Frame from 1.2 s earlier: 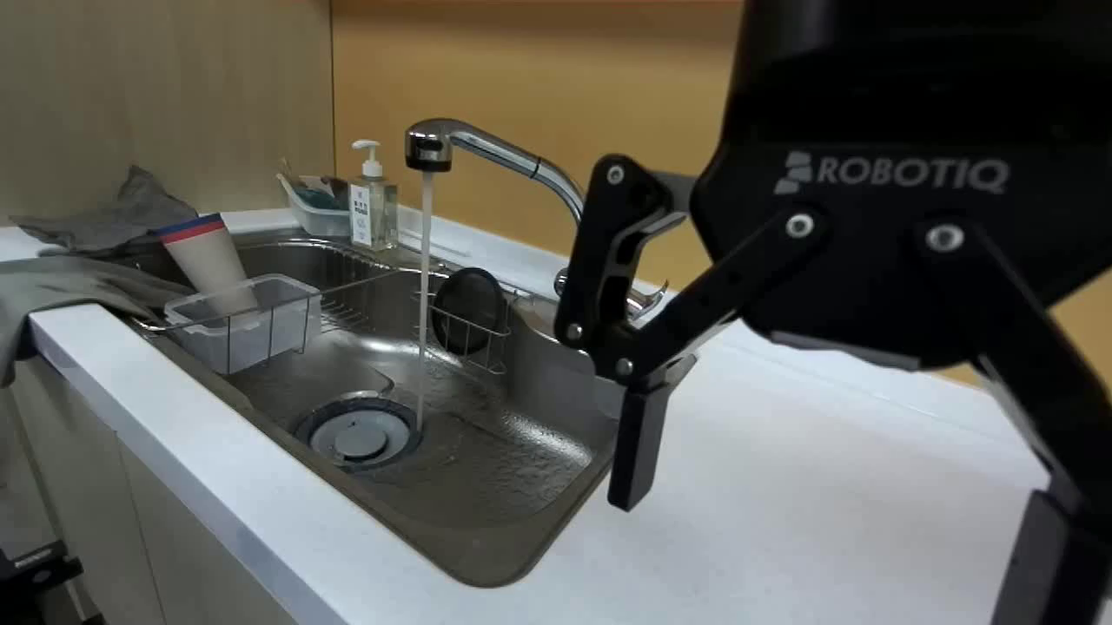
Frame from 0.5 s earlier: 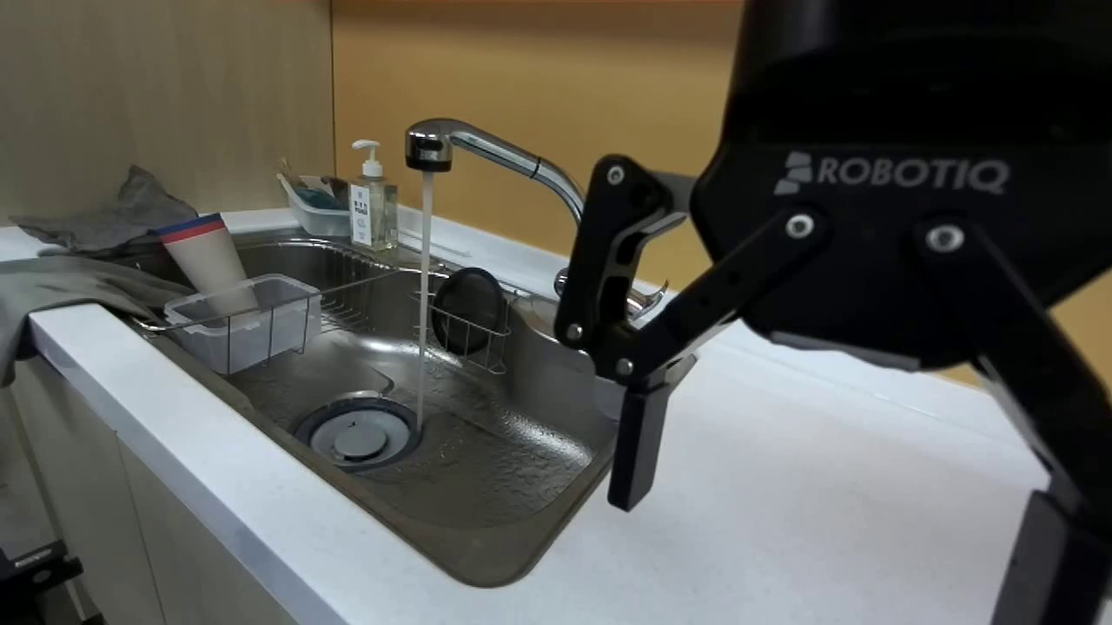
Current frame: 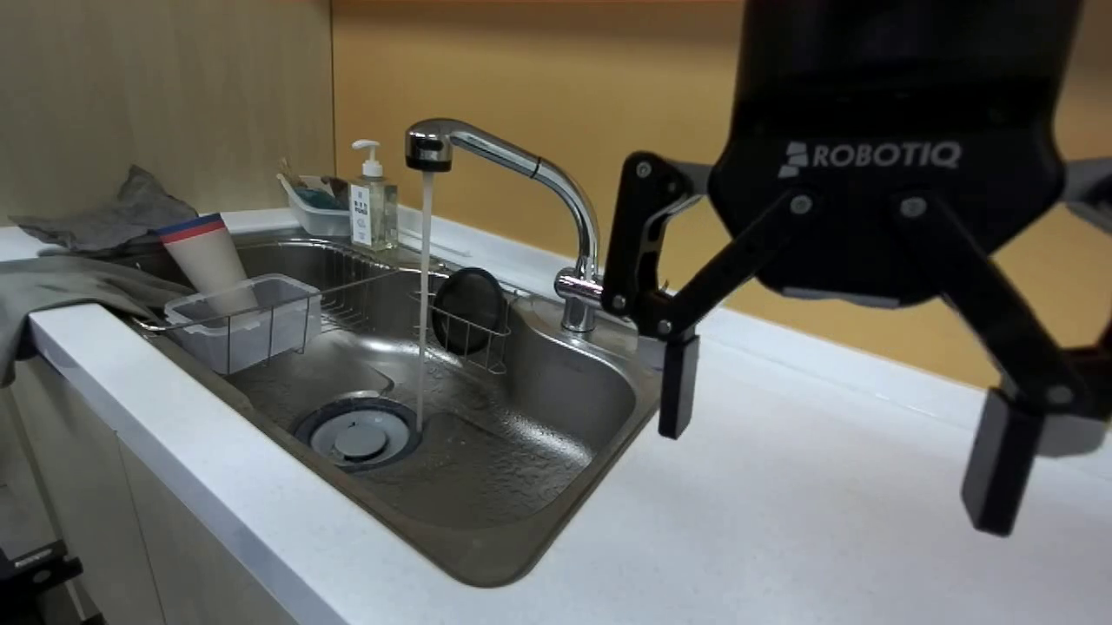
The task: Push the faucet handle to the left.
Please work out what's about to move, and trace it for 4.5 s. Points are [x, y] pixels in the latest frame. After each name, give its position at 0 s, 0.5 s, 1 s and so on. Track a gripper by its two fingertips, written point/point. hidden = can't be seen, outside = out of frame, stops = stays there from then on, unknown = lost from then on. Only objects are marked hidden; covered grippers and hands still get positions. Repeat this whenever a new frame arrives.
black Robotiq gripper: [676, 432]/[982, 524] [725, 312]/[916, 320] [728, 263]/[877, 256] [695, 255]/[823, 256] [659, 255]/[766, 265] [623, 255]/[708, 274] [609, 255]/[678, 281] [613, 254]/[672, 288] stops

